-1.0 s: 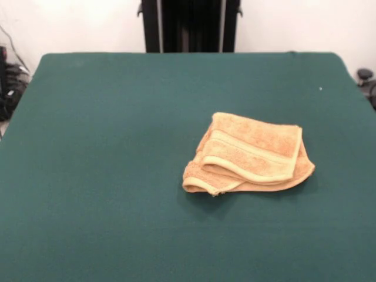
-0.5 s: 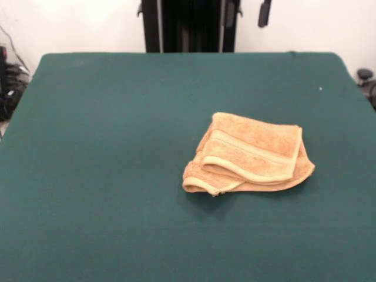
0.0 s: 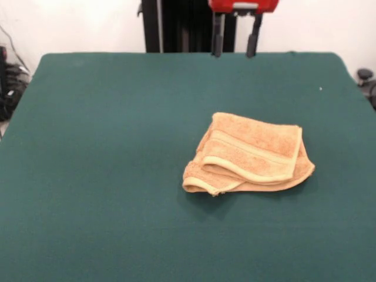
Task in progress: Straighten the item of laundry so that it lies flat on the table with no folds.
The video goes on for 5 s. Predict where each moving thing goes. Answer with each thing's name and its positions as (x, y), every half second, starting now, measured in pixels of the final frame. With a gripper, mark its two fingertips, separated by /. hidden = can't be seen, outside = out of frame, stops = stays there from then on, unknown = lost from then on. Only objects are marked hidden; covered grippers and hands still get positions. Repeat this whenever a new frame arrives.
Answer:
gripper: (249, 55)/(224, 55) (234, 78)/(209, 77) (223, 96)/(198, 93) (207, 111)/(182, 107) (200, 121)/(175, 116) (227, 136)/(200, 131) (247, 141)/(220, 136) (231, 148)/(206, 142) (209, 163)/(185, 156) (193, 182)/(170, 174) (194, 185)/(171, 177)

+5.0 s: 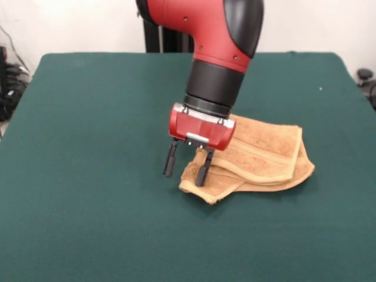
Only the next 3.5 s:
gripper: (194, 185)/(171, 177) (196, 162)/(170, 154) (194, 155)/(166, 149) (216, 159)/(188, 155) (238, 159)/(210, 156) (262, 158)/(233, 156) (263, 162)/(236, 160) (263, 163)/(236, 162)

